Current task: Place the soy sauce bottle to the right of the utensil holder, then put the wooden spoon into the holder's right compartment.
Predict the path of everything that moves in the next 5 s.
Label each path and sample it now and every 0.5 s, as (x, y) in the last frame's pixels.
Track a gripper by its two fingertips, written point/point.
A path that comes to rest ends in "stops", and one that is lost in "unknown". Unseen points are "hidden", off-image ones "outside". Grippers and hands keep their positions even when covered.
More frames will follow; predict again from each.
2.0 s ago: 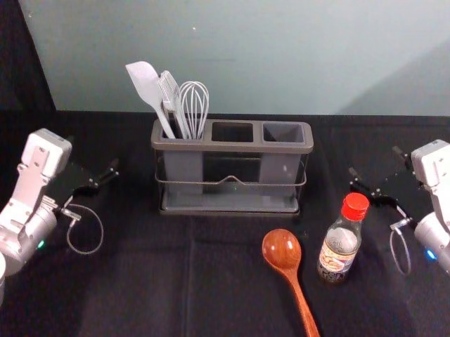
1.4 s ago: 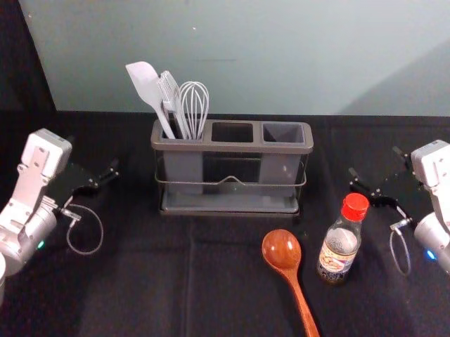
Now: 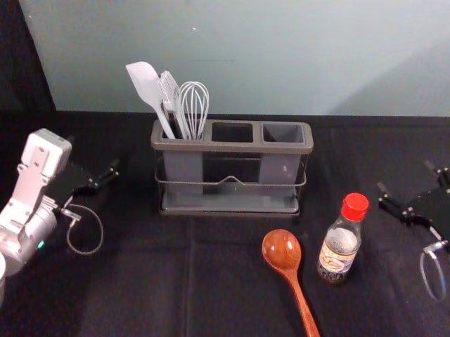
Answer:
soy sauce bottle with red cap: (342, 241) (342, 241) (342, 241) (342, 241) (342, 240) (343, 238) (345, 236) (349, 230) (362, 215) (361, 212) (357, 193)
robot's right gripper: (381, 187)/(425, 165) (385, 203)/(425, 176) (390, 222)/(422, 188) (370, 227)/(397, 191) (334, 222)/(362, 189) (326, 220)/(354, 188) (336, 210)/(352, 193) (344, 201)/(356, 188) (359, 185)/(373, 173) (359, 185)/(372, 172) (355, 165)/(369, 153)

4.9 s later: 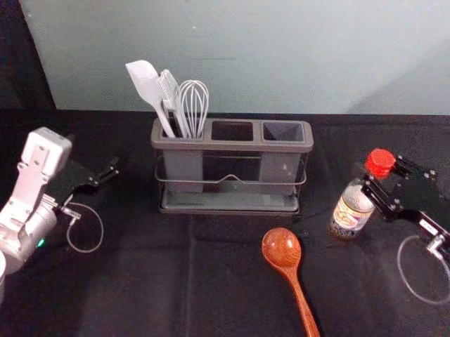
soy sauce bottle with red cap: (359, 196) (348, 182) (337, 168) (329, 167) stops
robot's right gripper: (357, 168)/(371, 157) (342, 151)/(356, 140) (332, 142)/(344, 132) (325, 140)/(338, 130) (328, 140)/(341, 131) (328, 128)/(353, 111) (334, 124)/(374, 96) (300, 191)/(334, 153) (284, 246)/(314, 208) (284, 244)/(314, 207) (286, 250)/(317, 217)

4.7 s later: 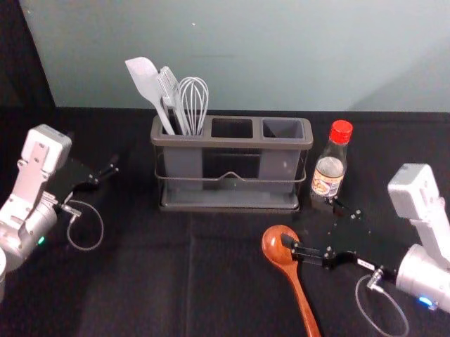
wooden spoon: (290, 276) (290, 276) (290, 276) (290, 276) (290, 276) (290, 276) (290, 276) (294, 273) (304, 264) (320, 249) (323, 247)
robot's right gripper: (284, 244)/(313, 207) (291, 254)/(323, 224) (285, 259)/(322, 232) (269, 255)/(308, 233) (262, 253)/(300, 233) (259, 255)/(298, 235) (260, 256)/(298, 236) (265, 256)/(297, 239) (271, 246)/(305, 227) (285, 217)/(320, 194) (287, 219)/(321, 196)

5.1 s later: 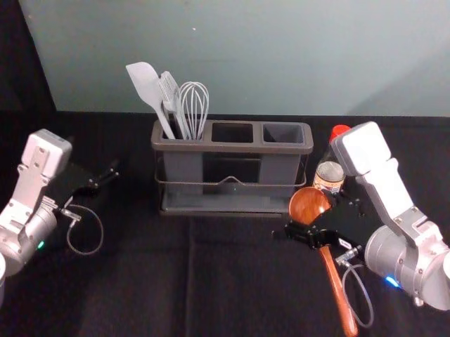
wooden spoon: (323, 248) (320, 208) (317, 168) (314, 128) (309, 99) (303, 77) (294, 55) (280, 67) (276, 99) (274, 116) (271, 128)
robot's right gripper: (287, 219)/(322, 195) (284, 196)/(321, 174) (293, 123)/(338, 100) (284, 97)/(330, 61) (283, 83)/(326, 44) (275, 55)/(318, 20) (266, 27)/outside (250, 35)/(291, 5) (247, 70)/(285, 42) (249, 91)/(285, 65) (256, 72)/(302, 42)

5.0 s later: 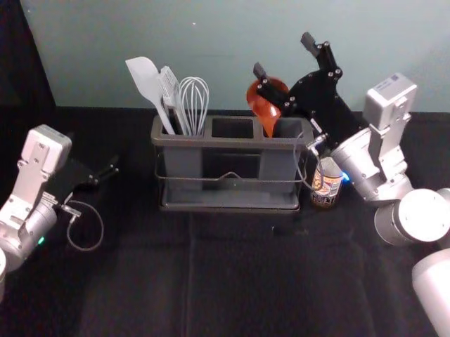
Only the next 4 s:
robot's right gripper: (256, 72)/(302, 42) (284, 107)/(334, 78) (372, 135)/(426, 114) (379, 145)/(426, 122) (364, 129)/(406, 104) (352, 128)/(393, 107) (353, 141)/(394, 118) stops

